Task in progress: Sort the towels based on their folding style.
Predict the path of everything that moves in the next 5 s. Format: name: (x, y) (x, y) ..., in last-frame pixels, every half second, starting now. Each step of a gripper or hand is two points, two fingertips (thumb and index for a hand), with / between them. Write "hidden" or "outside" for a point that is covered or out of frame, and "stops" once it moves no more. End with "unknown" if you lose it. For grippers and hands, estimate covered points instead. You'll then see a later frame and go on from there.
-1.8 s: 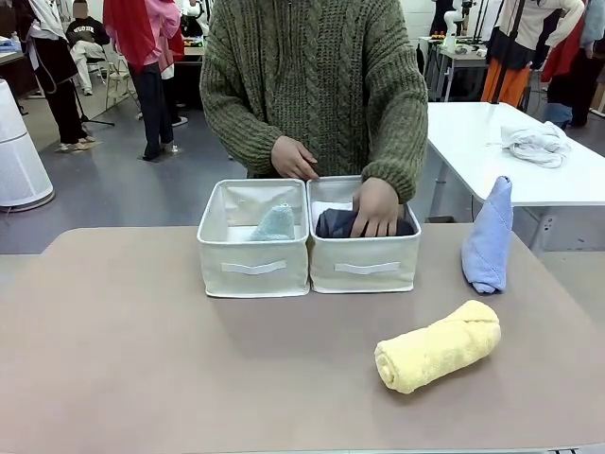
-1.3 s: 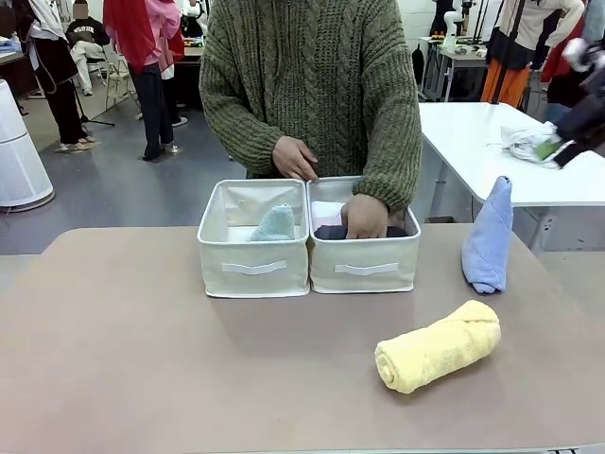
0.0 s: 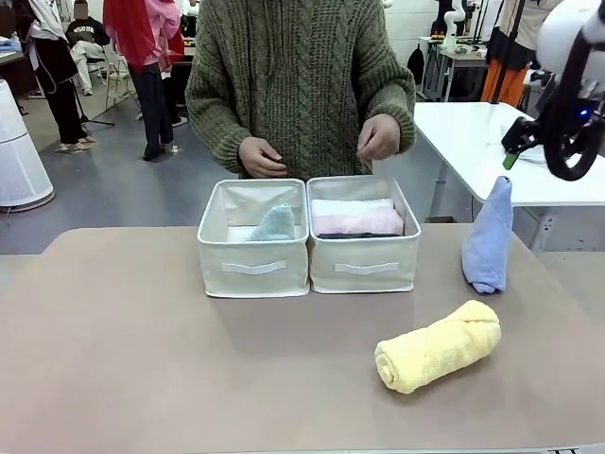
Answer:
blue triangle-folded towel: (488, 241) (488, 241) (488, 241) (488, 241) (488, 241) (489, 242) (559, 231) (601, 225) hidden hidden hidden
yellow rolled towel: (438, 347) (438, 347) (438, 347) (438, 347) (438, 347) (438, 347) (438, 347) (437, 342) (437, 331) (427, 254) (415, 162)
hand on the left: (281, 158)/(286, 167) (282, 156)/(288, 166) (284, 155)/(289, 164) (304, 129)/(311, 136) (358, 134)/(369, 145) (444, 210)/(460, 236) (448, 283)/(463, 315) (450, 322)/(462, 358) (448, 312)/(458, 344) (435, 237)/(444, 268) (419, 146)/(427, 175)
hand on the right: (359, 149)/(358, 156) outside outside outside outside outside outside (405, 197)/(407, 206) (407, 202)/(410, 209) (412, 204)/(413, 211) (417, 206)/(415, 213)
robot's right gripper: (549, 175)/(507, 171) (520, 194)/(480, 186) (525, 197)/(486, 189) (503, 206)/(490, 203) (497, 203)/(496, 203) (499, 201)/(496, 201) (573, 158)/(566, 157) outside outside outside outside

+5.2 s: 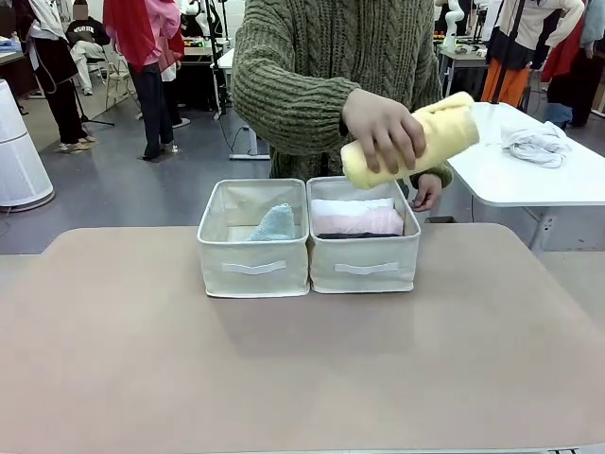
blue triangle-folded towel: hidden (556, 236) (589, 239) (599, 245) (589, 247) (581, 252) (579, 253) (579, 253) (579, 253) (559, 219) (476, 168)
yellow rolled towel: (410, 141) (394, 167) (378, 201) (369, 218) (368, 219) (365, 238) (364, 250) stops
hand on the left: (412, 125)/(421, 155) (393, 160)/(401, 181) (377, 192)/(384, 212) (367, 210)/(373, 233) (363, 212)/(368, 236) (371, 223)/(375, 242) (370, 231)/(375, 248) (370, 229)/(375, 246) (371, 223)/(375, 243) (359, 143)/(359, 163) (283, 136)/(284, 156)
hand on the right: (416, 203)/(414, 210) outside (394, 167)/(401, 173) (384, 159)/(383, 169) (367, 189)/(371, 198) (371, 214)/(383, 225) (372, 223)/(381, 237) (379, 198)/(384, 212) (389, 165)/(391, 180) (400, 187)/(405, 199) outside
robot's right gripper: outside (580, 172)/(575, 174) (601, 181)/(596, 183) outside outside/(603, 195) (571, 196)/(567, 198) (572, 196)/(569, 198) (572, 196)/(569, 198) (572, 196)/(569, 198) (556, 174)/(554, 177) (455, 95)/(455, 99)

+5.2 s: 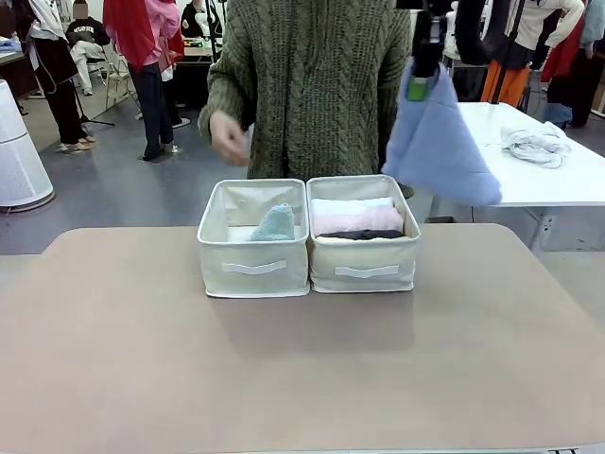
blue triangle-folded towel: (437, 148) (419, 143) (404, 143) (342, 136) (300, 146) (268, 153) (268, 152) (252, 162) (248, 180) (246, 199) (243, 208)
robot's right gripper: (417, 95)/(417, 99) (401, 89)/(401, 93) (397, 91)/(397, 95) (322, 87)/(322, 91) (277, 96)/(277, 100) (256, 108)/(256, 111) (258, 104)/(259, 108) (235, 119)/(236, 123) (237, 139)/(238, 142) (236, 165)/(237, 169) (233, 178)/(234, 182)

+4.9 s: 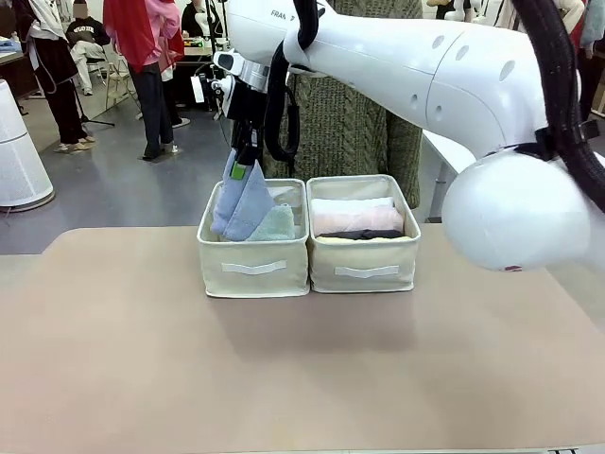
blue triangle-folded towel: (244, 207) (240, 214) (239, 216) (237, 207) (237, 210) (239, 216) (239, 218) stops
robot's right gripper: (234, 176)/(235, 179) (232, 189)/(233, 192) (231, 193)/(232, 196) (223, 173)/(224, 176) (226, 182)/(227, 185) (231, 194)/(232, 197) (233, 200)/(234, 203) (234, 201)/(235, 204) (235, 204)/(237, 207) (235, 208)/(236, 210) (233, 209)/(234, 212)

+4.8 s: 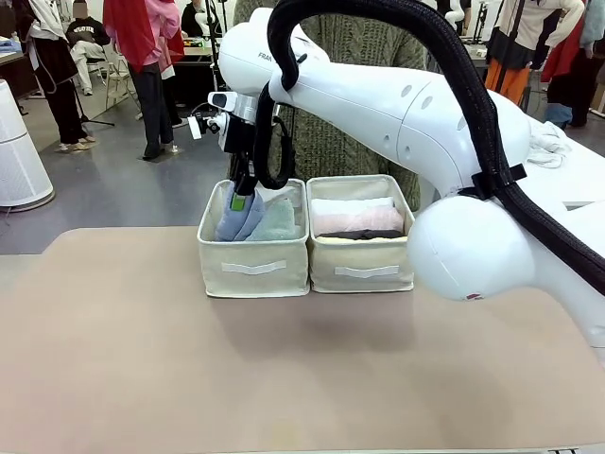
robot's right gripper: (234, 208)/(235, 211) (232, 209)/(233, 212) (230, 201)/(236, 215) (230, 201)/(236, 217) (230, 197)/(237, 215) (232, 176)/(238, 195) (237, 148)/(241, 168) (245, 124)/(241, 141) (268, 117)/(255, 129) (365, 164)/(342, 165) (505, 187)/(483, 206)

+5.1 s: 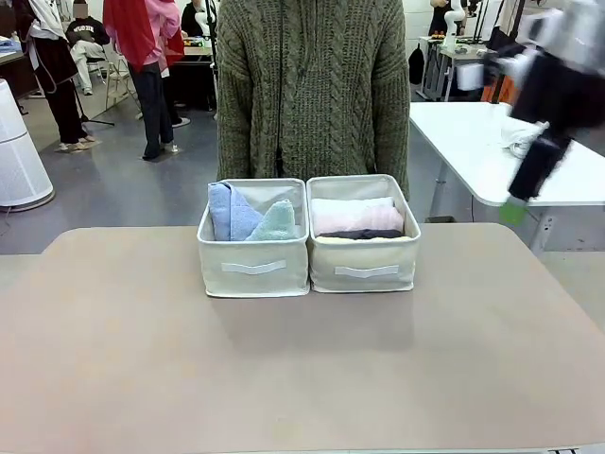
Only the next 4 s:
robot's right gripper: (527, 197)/(506, 220) (526, 205)/(504, 233) (537, 205)/(515, 234) (543, 181)/(535, 207) outside outside outside stops

